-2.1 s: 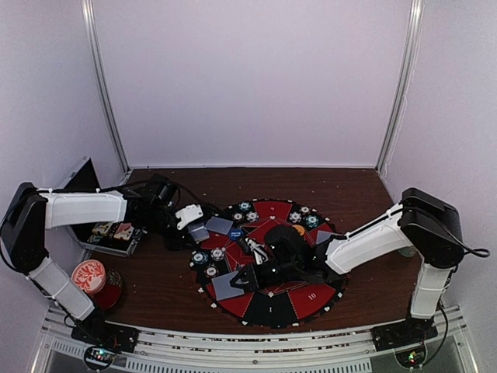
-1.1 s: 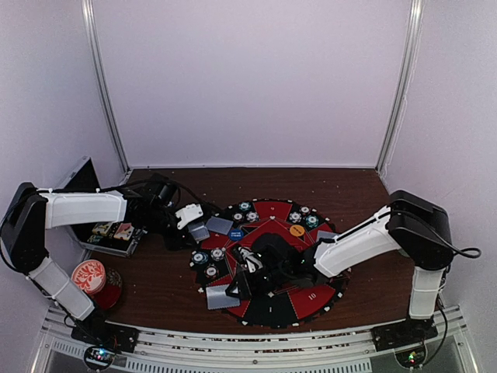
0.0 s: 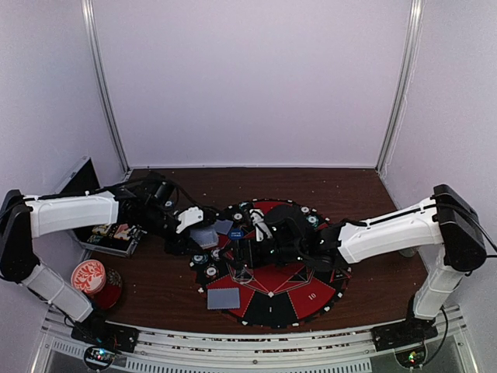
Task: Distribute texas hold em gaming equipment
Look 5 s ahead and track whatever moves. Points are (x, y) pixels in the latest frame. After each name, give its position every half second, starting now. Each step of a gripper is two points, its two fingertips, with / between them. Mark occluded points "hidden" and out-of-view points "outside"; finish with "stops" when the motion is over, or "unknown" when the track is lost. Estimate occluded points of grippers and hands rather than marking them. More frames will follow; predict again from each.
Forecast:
deck of blue-backed cards: (203, 237) (202, 245) (203, 248) (204, 249) stops
blue-backed playing card: (203, 235) (202, 245) (203, 248) (205, 248) (207, 248) (209, 249) (211, 250) (225, 236) (246, 213) (230, 217) (222, 220)
left gripper: (210, 226)/(201, 252) (210, 235)/(202, 261) (211, 237)/(203, 264) (212, 238)/(204, 265) stops
right gripper: (220, 251)/(224, 260) (205, 246)/(208, 252) (201, 245)/(204, 250) (204, 244)/(207, 248) (211, 243)/(212, 247) (213, 244)/(214, 248) (216, 243)/(217, 247) (230, 231)/(231, 234) (251, 211)/(251, 215) (232, 215)/(233, 218) (222, 217)/(223, 220)

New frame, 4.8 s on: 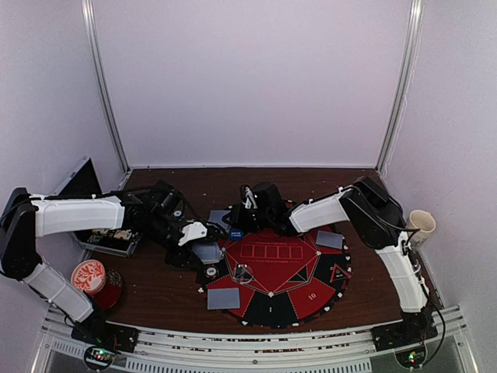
right gripper: (222, 217)/(223, 220) (223, 217)/(223, 221) (220, 213)/(222, 222) (219, 212)/(221, 220) (221, 208)/(224, 215) (227, 209)/(230, 218) (223, 240)/(226, 247) (207, 249)/(209, 254) (198, 247)/(201, 253) (200, 246)/(202, 251) (208, 244)/(209, 249)

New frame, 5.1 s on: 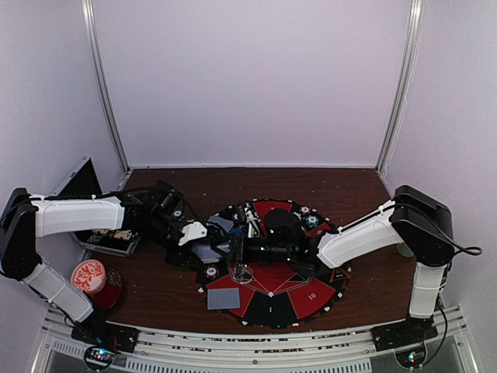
blue-backed playing card: (209, 250) (213, 250) (214, 251) (269, 235) (326, 230) (333, 235) (330, 238) stops
right gripper: (210, 244)/(211, 248) (213, 243)/(214, 247) (216, 244)/(217, 248) (272, 229)/(273, 233) (328, 226)/(329, 229) (336, 232)/(337, 235) (334, 233)/(336, 236) (334, 230)/(336, 234) (336, 227)/(338, 232) (338, 209)/(343, 217) (297, 221)/(300, 230)

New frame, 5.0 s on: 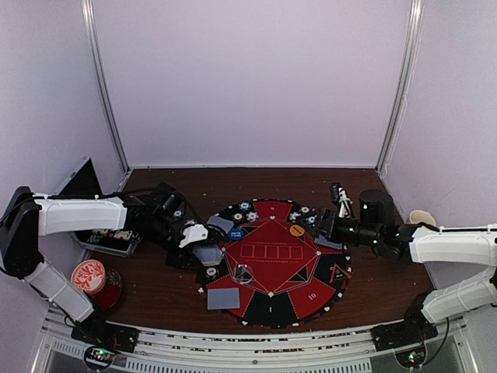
blue-backed playing card: (207, 253) (207, 253) (207, 253) (206, 253) (205, 253) (207, 252) (208, 251) (210, 250) (211, 251) (226, 248) (246, 257)
right gripper: (302, 219)/(305, 228) (225, 243)/(227, 250) (211, 245)/(214, 251) (202, 247)/(204, 252) (198, 248)/(200, 253) (204, 247)/(205, 251) (210, 246)/(211, 250) (214, 246)/(214, 249) (216, 246)/(217, 249) (231, 246)/(232, 249) (251, 257)/(252, 260)

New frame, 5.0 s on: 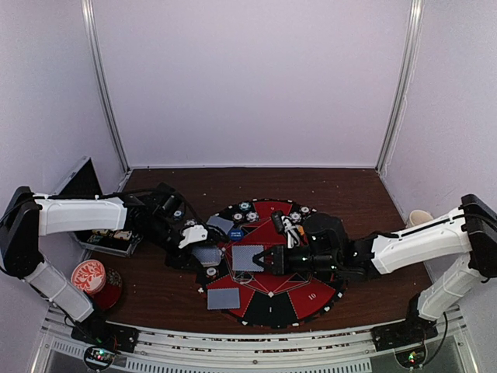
blue-backed playing card: (248, 258) (228, 280) (221, 287) (222, 292) (223, 295) stops
right gripper: (252, 258)/(253, 261) (232, 279)/(233, 282) (225, 284)/(226, 287) (226, 290)/(227, 294) (228, 289)/(230, 294) (233, 278)/(236, 284) (224, 268)/(227, 274) (210, 259)/(213, 265) (201, 253)/(203, 259) (201, 251)/(203, 256) (201, 249)/(202, 254)

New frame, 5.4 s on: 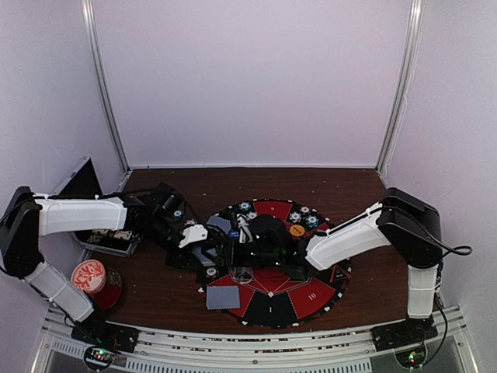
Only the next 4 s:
right gripper: (200, 247)/(202, 253) (206, 247)/(207, 251) (206, 247)/(208, 251) (203, 246)/(204, 250) (202, 246)/(204, 251) (202, 246)/(203, 251) (206, 247)/(208, 251) (210, 247)/(212, 252) (214, 247)/(215, 251)

